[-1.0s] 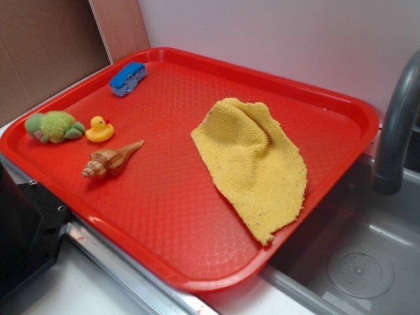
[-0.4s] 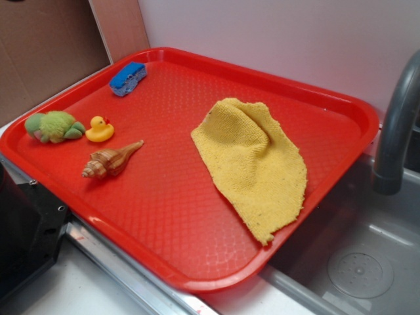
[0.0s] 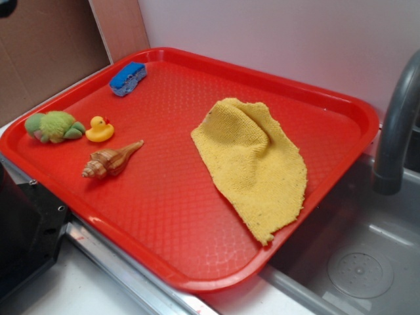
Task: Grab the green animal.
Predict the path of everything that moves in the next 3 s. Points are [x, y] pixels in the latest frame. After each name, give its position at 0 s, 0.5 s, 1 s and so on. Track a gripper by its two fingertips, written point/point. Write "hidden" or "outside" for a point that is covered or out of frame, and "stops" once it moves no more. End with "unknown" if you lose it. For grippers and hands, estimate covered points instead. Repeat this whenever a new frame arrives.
green plush turtle: [54, 127] [54, 127] [54, 127] [55, 127] [55, 127] [23, 97] [41, 45]
robot's right gripper: outside/[14, 12] [15, 38]/[12, 67] [48, 78]/[34, 110] [75, 110]/[58, 141] [71, 125]/[59, 148] [36, 106]/[33, 125] [59, 54]/[71, 63]

